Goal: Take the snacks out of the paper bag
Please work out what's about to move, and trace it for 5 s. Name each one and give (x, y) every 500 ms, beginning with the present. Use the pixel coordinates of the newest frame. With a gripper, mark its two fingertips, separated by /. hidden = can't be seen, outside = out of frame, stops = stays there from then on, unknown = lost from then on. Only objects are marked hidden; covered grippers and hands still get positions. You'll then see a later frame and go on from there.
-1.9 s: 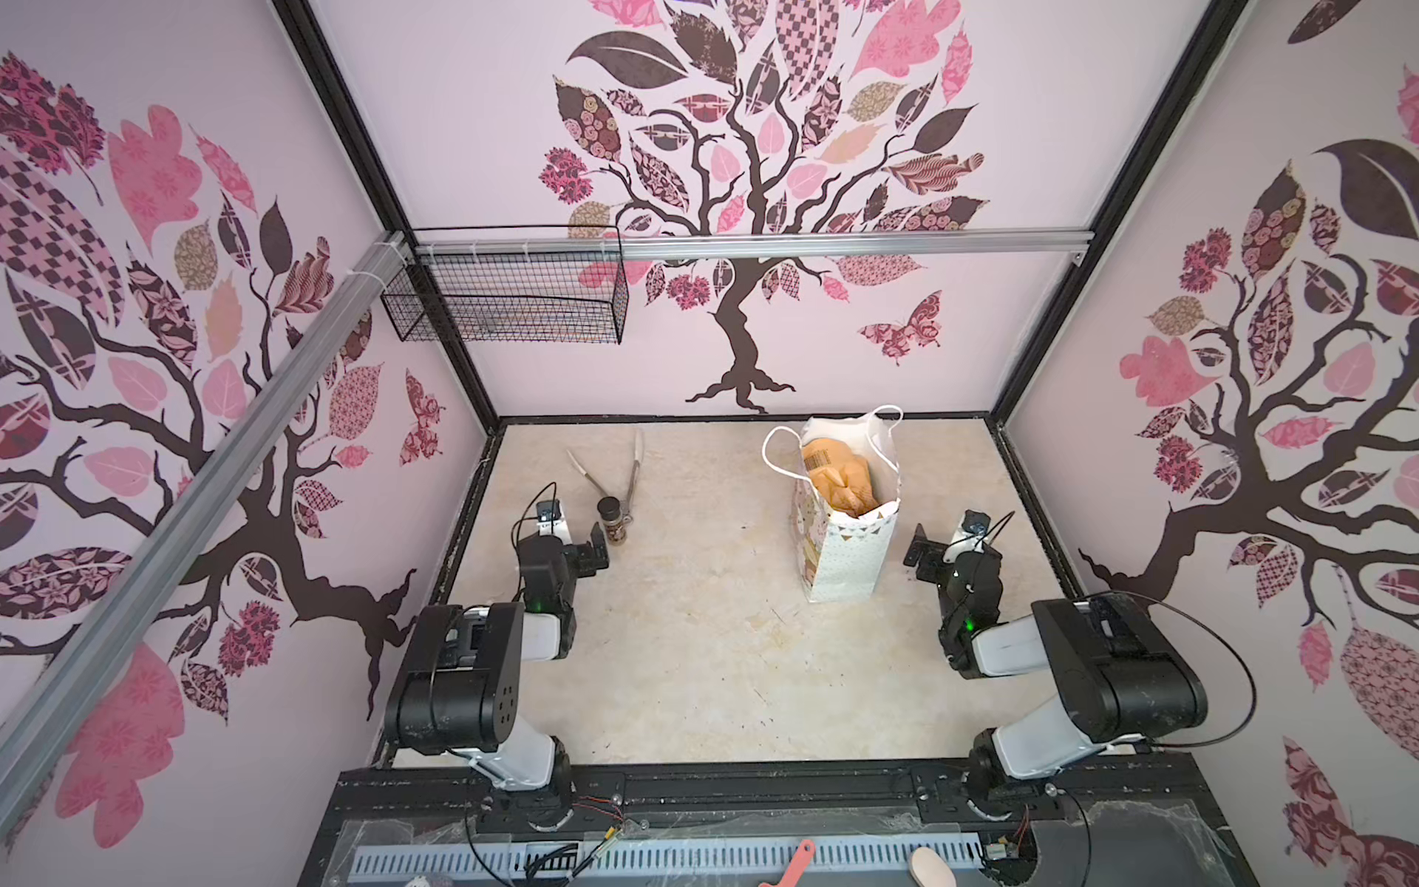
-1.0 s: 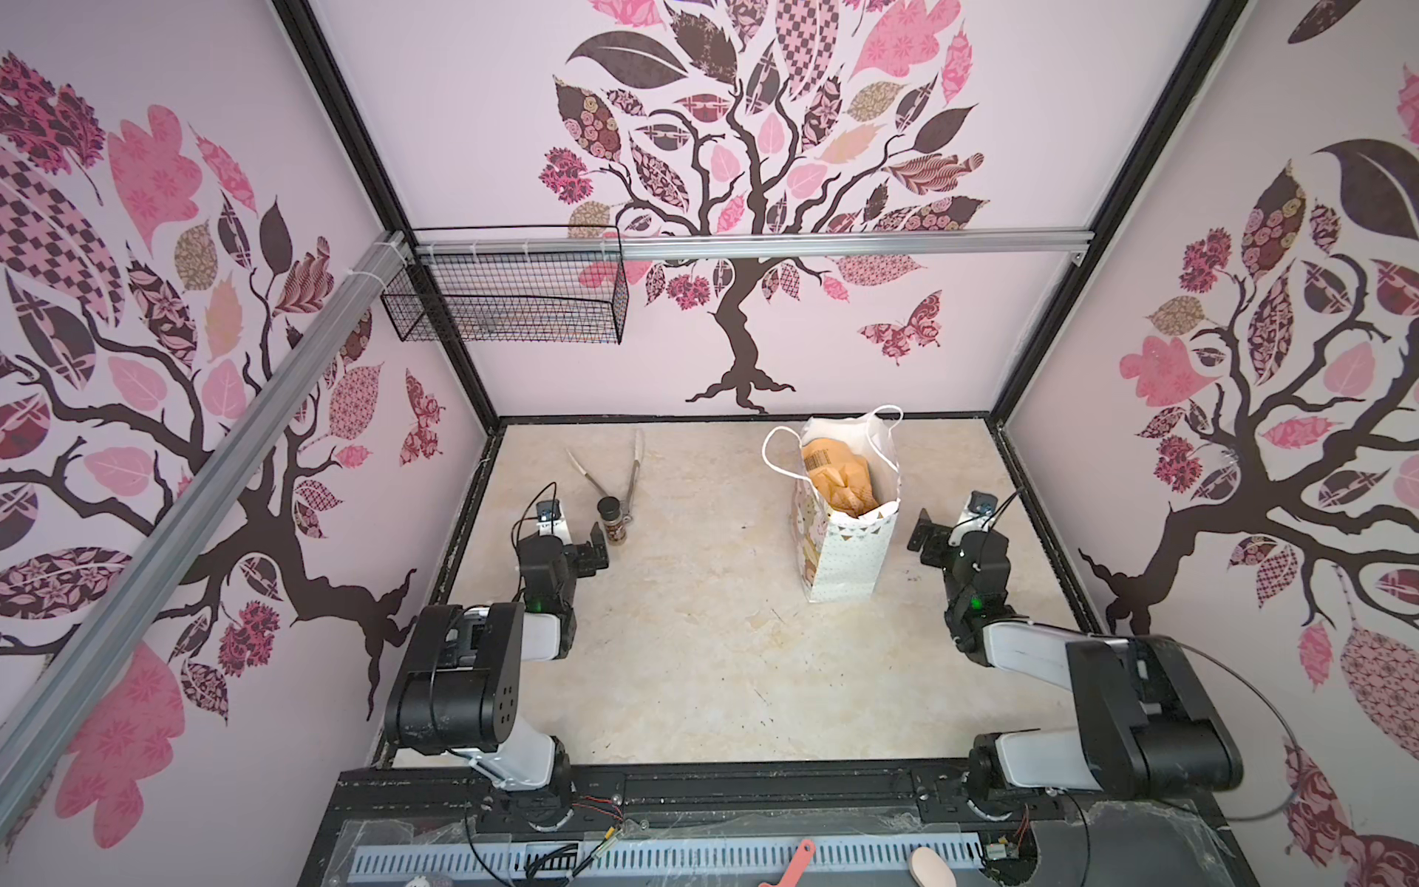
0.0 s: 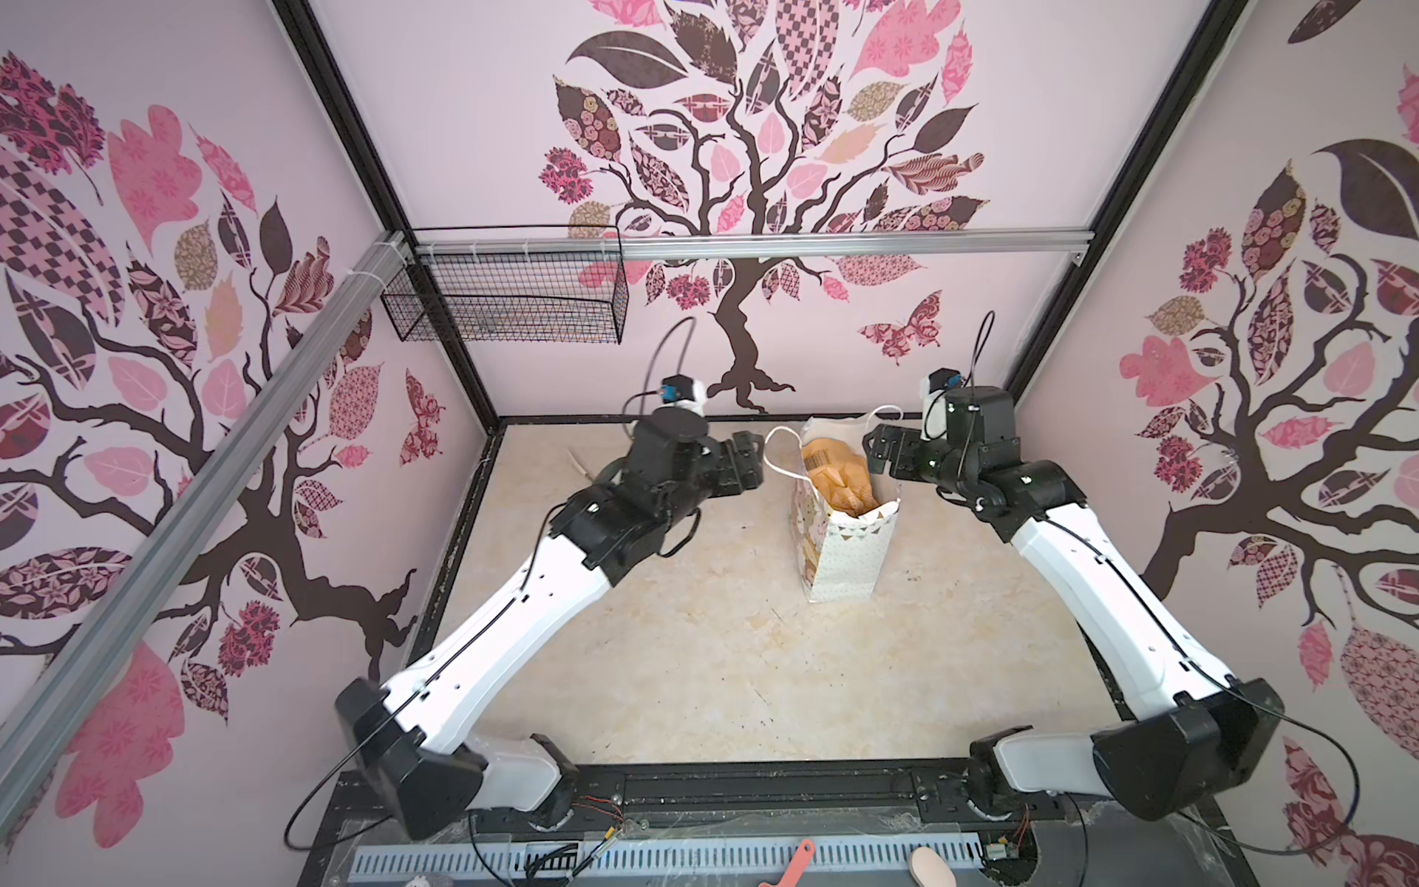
white paper bag: (845, 512) (843, 513) (840, 514) (758, 540) (722, 549) stops
large tan snack pouch: (838, 479) (837, 481) (836, 483) (757, 510) (718, 518) (710, 519) stops
robot's left gripper: (708, 448)/(757, 440) (791, 463)/(823, 461) (800, 473)/(800, 473) (721, 496)/(721, 496) (665, 503)/(680, 500) (640, 489)/(671, 483) (677, 447)/(710, 444) (695, 487)/(726, 490) (683, 502)/(720, 504) (688, 510)/(719, 513) (706, 509)/(706, 509)
robot's right gripper: (863, 439)/(918, 446) (861, 460)/(905, 462) (870, 468)/(881, 469) (800, 503)/(805, 503) (756, 495)/(774, 497) (749, 484)/(783, 485) (767, 493)/(799, 483) (765, 531)/(805, 515) (776, 535)/(814, 516) stops

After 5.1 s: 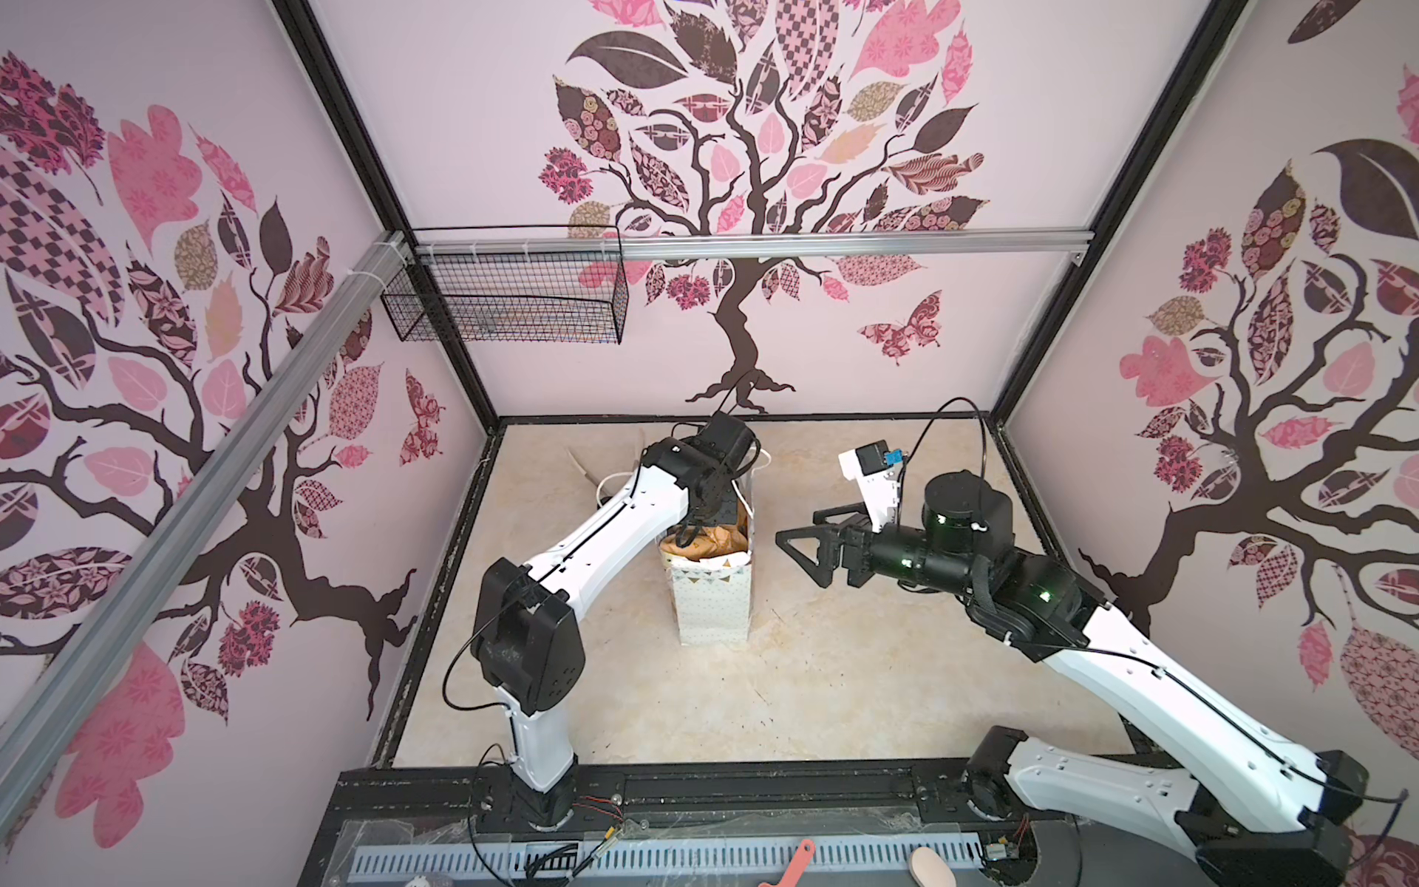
large tan snack pouch: (707, 526) (694, 526) (692, 512) (684, 468) (715, 450) (741, 450) (751, 455) (759, 460) (806, 419) (873, 418) (862, 453)
robot's left gripper: (705, 508)/(705, 508) (700, 490)/(700, 490) (696, 468)/(696, 468) (678, 420)/(678, 420) (711, 402)/(711, 402) (750, 406)/(750, 406) (752, 411)/(752, 411) (725, 414)/(767, 416) (720, 428)/(778, 457) (717, 490)/(768, 539) (731, 526)/(782, 578)
robot's right gripper: (777, 538)/(813, 518) (782, 535)/(818, 516) (783, 531)/(819, 513) (784, 520)/(822, 503) (783, 502)/(809, 482) (751, 490)/(773, 483) (759, 483)/(766, 480) (764, 481)/(766, 481) (812, 430)/(813, 430) (889, 416)/(890, 418) (855, 476)/(856, 477)

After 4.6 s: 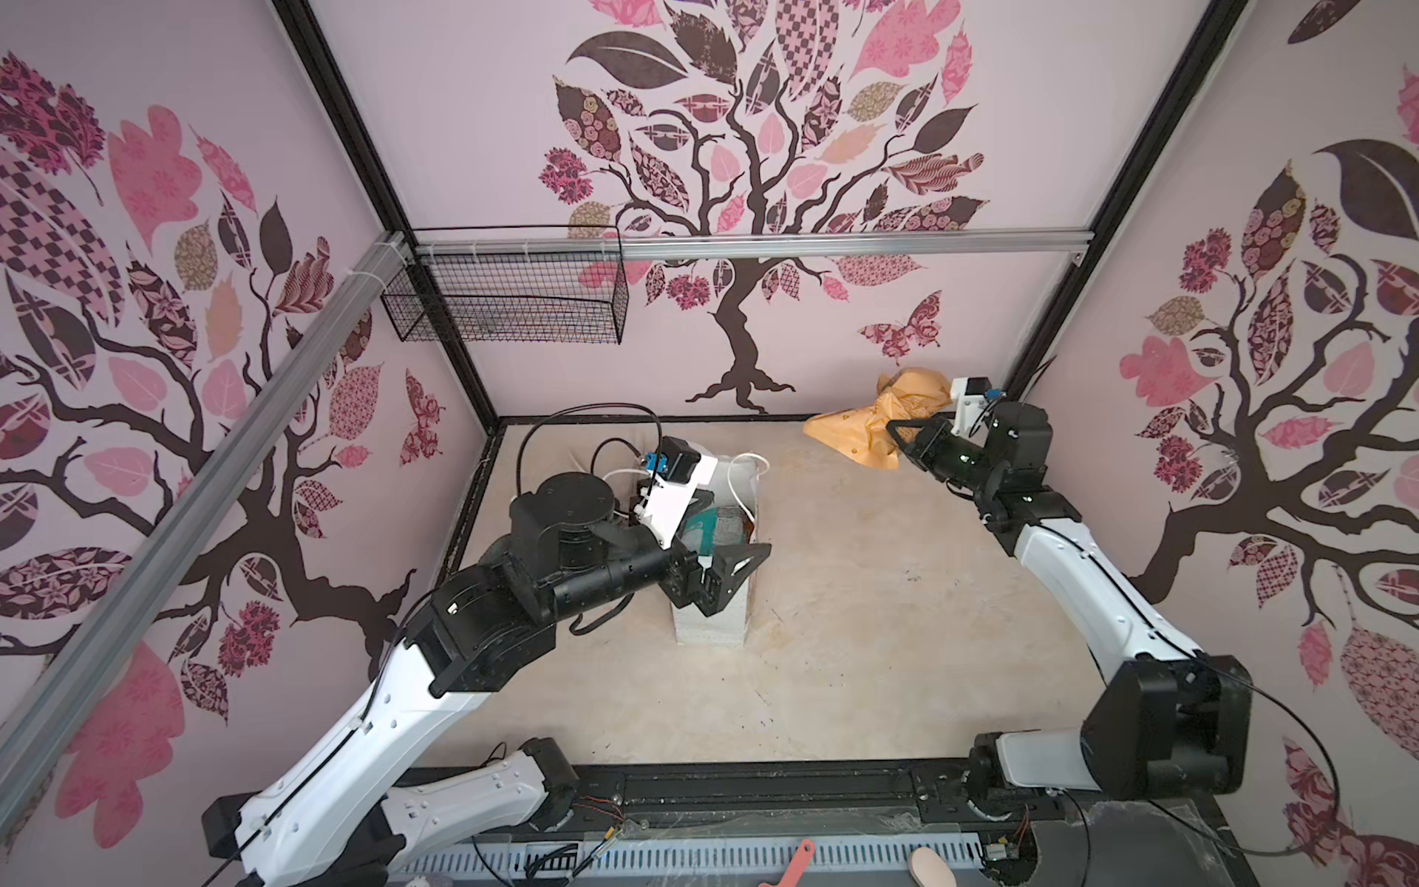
large tan snack pouch: (882, 421) (857, 461) (831, 501) stops
robot's left gripper: (716, 498)/(767, 548) (731, 526)/(783, 579) (726, 521)/(780, 571) (726, 516)/(783, 562) (673, 464)/(737, 480) (652, 451)/(696, 448) (685, 480)/(715, 480) (694, 519)/(725, 519) (700, 540)/(734, 540) (710, 539)/(722, 539) (715, 537)/(715, 537)
robot's right gripper: (888, 424)/(889, 425) (850, 488)/(851, 490) (840, 515)/(848, 525) (853, 503)/(878, 528) (845, 453)/(872, 472) (784, 478)/(807, 472) (792, 490)/(812, 480) stops

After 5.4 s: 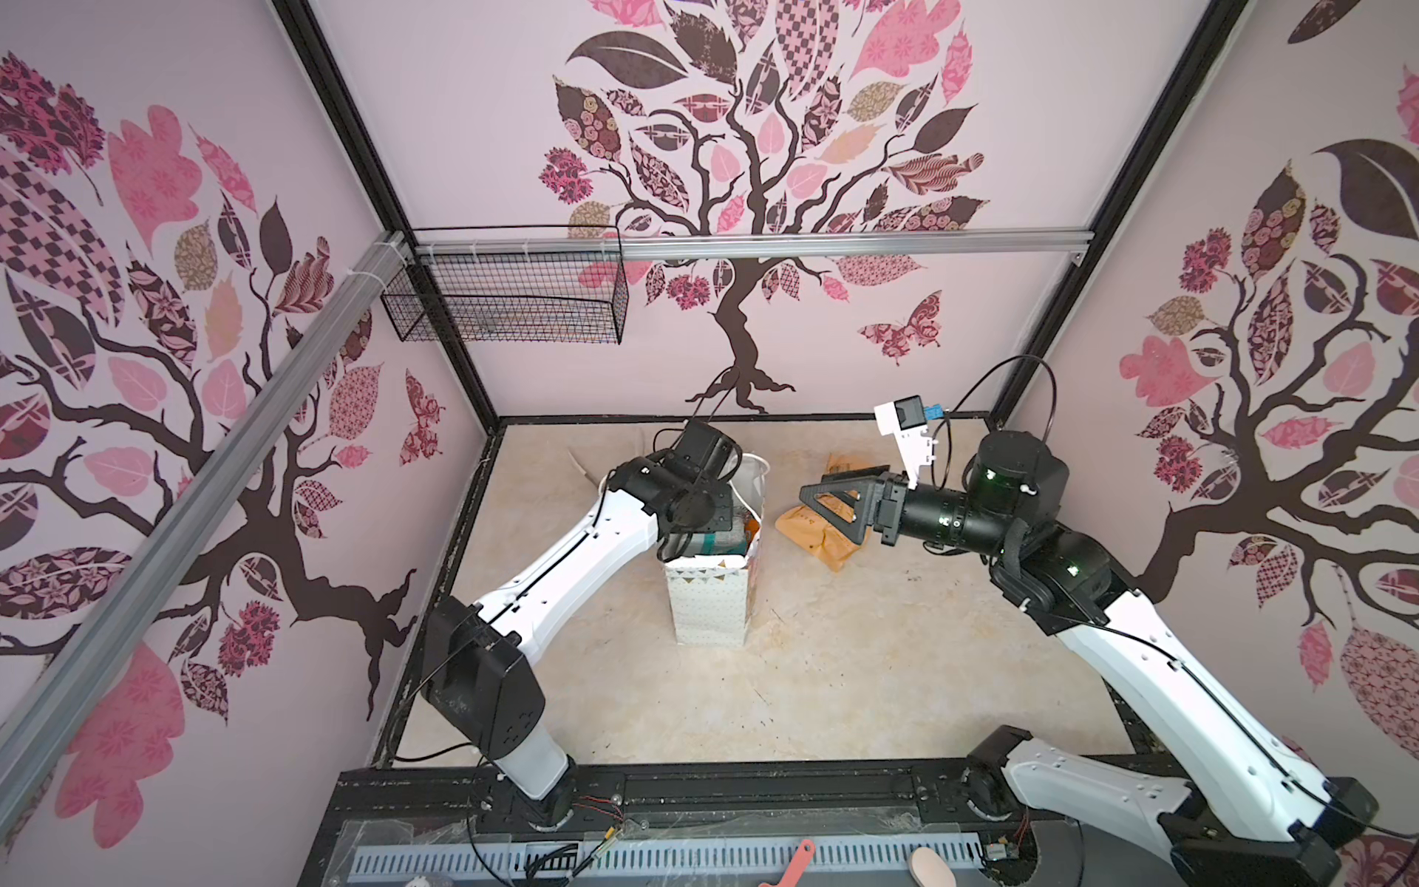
teal snack packet: (707, 539) (707, 537) (707, 543) hidden hidden (703, 548) (697, 537) (696, 516) (698, 490) (705, 459) (740, 430)
robot's left gripper: (711, 512)/(711, 512) (695, 498)/(724, 498) (692, 531)/(737, 533) (696, 539)/(740, 540) (711, 538)/(721, 538) (712, 537)/(713, 537) (707, 530)/(708, 530) (705, 505)/(706, 505) (701, 488)/(702, 488) (691, 458)/(692, 458) (710, 440)/(712, 440)

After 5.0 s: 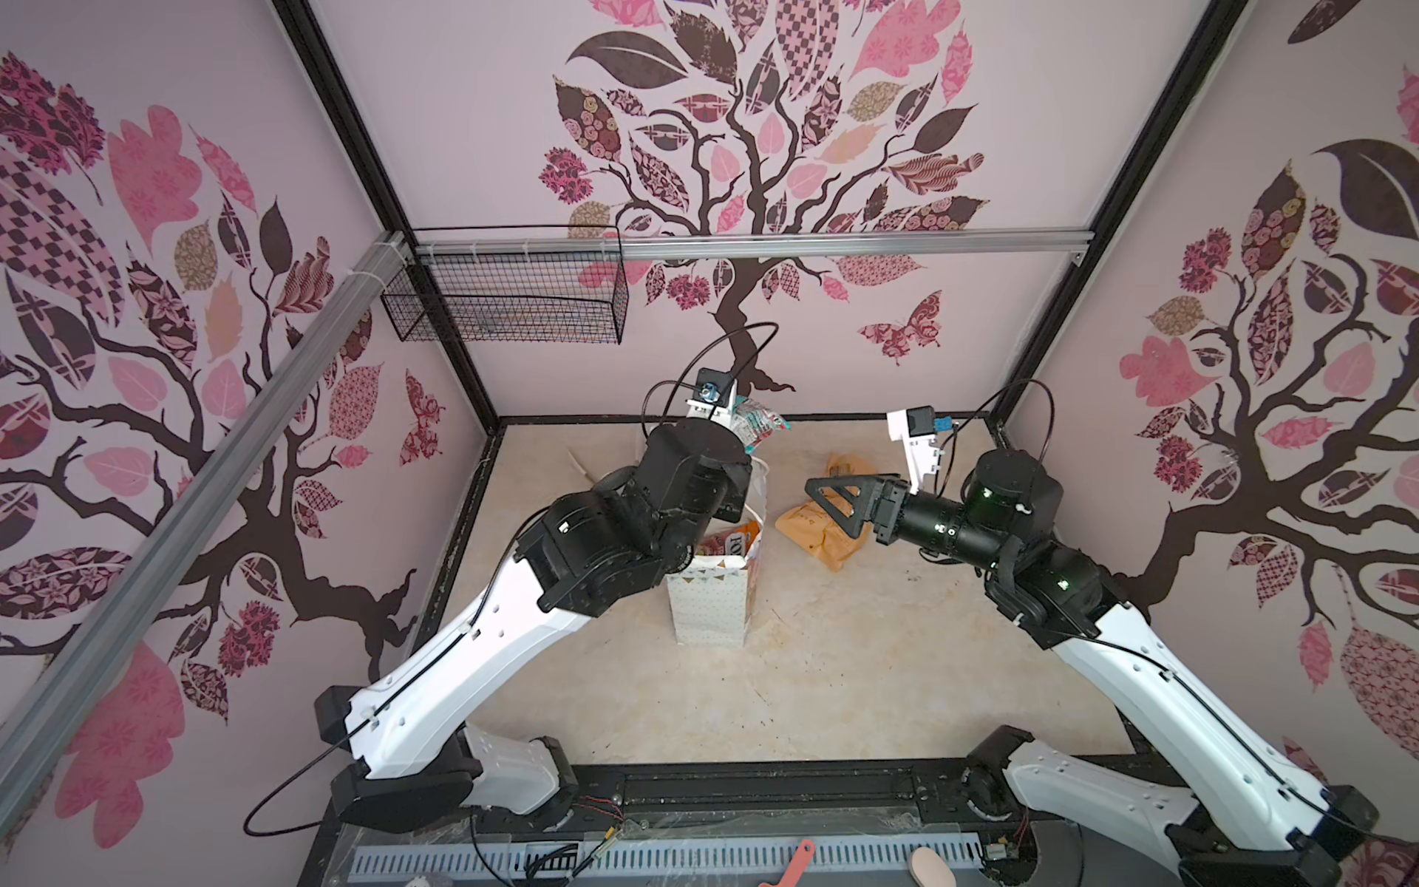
teal snack packet: (743, 428) (795, 442) (823, 453) (823, 456) (819, 458) (862, 450) (886, 470) (882, 519) (882, 541) stops
robot's left gripper: (717, 439)/(718, 440) (780, 453)/(782, 453) (800, 467)/(802, 468) (804, 470)/(807, 471) (764, 456)/(828, 484) (767, 489)/(830, 545) (761, 516)/(814, 583) (759, 523)/(811, 588) (764, 523)/(817, 586) (764, 518)/(820, 573) (700, 475)/(767, 505)
robot's right gripper: (806, 486)/(831, 483) (821, 467)/(836, 470) (824, 445)/(832, 452) (824, 447)/(828, 450) (820, 441)/(824, 445) (900, 414)/(904, 421) (918, 451)/(921, 461) (909, 513)/(914, 523) (903, 528)/(916, 550) (940, 510)/(966, 549) (913, 464)/(934, 493)

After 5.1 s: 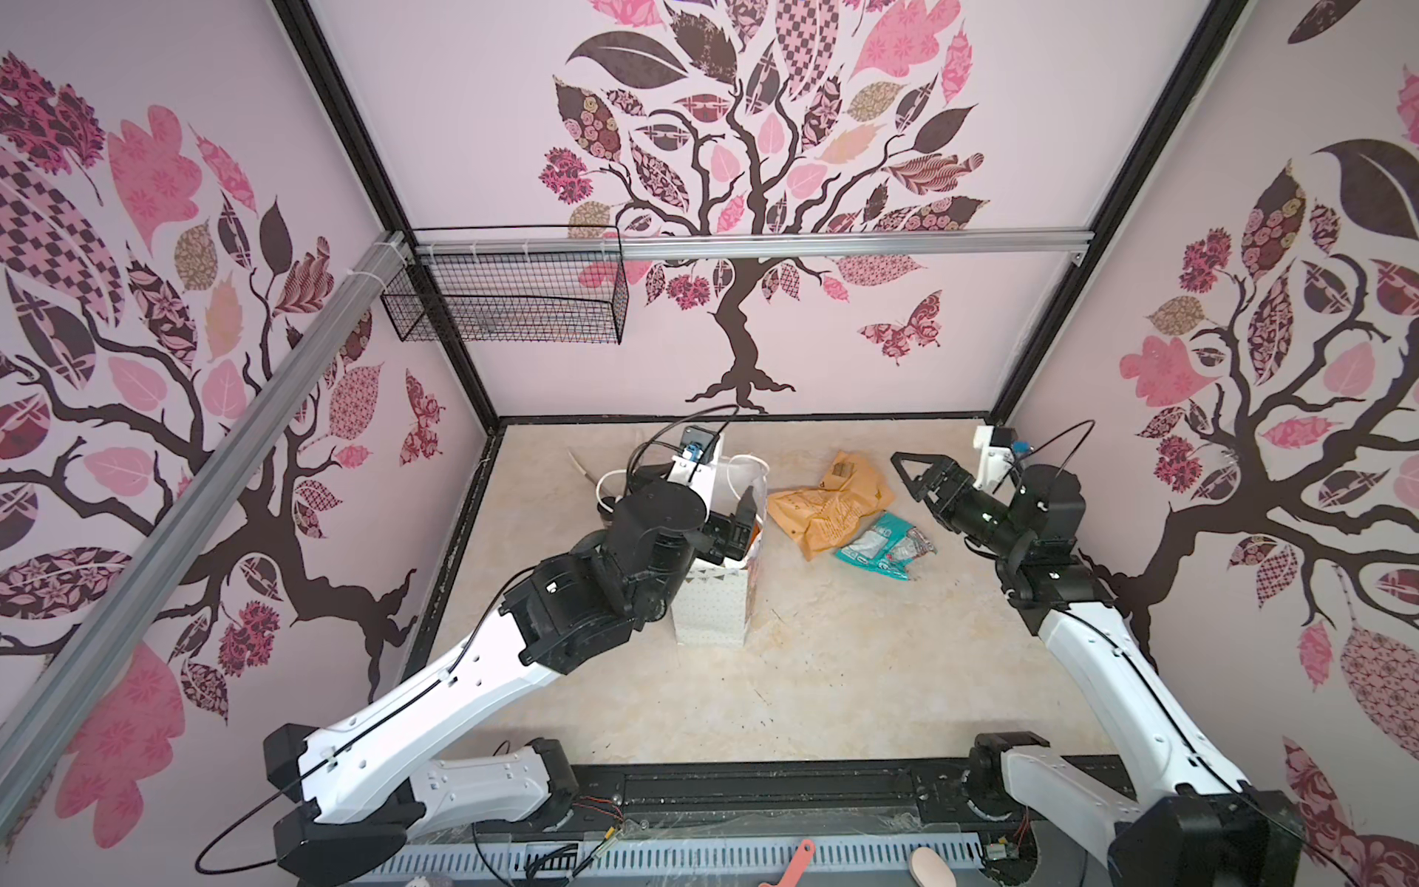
robot's left gripper: (680, 465)/(747, 489) (648, 447)/(707, 453) (682, 488)/(721, 490) (689, 513)/(725, 513) (689, 541)/(730, 541) (694, 559)/(736, 560) (705, 556)/(722, 556) (710, 553)/(714, 553) (706, 551)/(710, 551) (703, 523)/(707, 523) (698, 512)/(703, 513)
robot's right gripper: (893, 456)/(914, 479) (815, 476)/(843, 464) (819, 475)/(850, 458) (830, 474)/(865, 458) (831, 473)/(866, 459) (807, 504)/(832, 485) stops

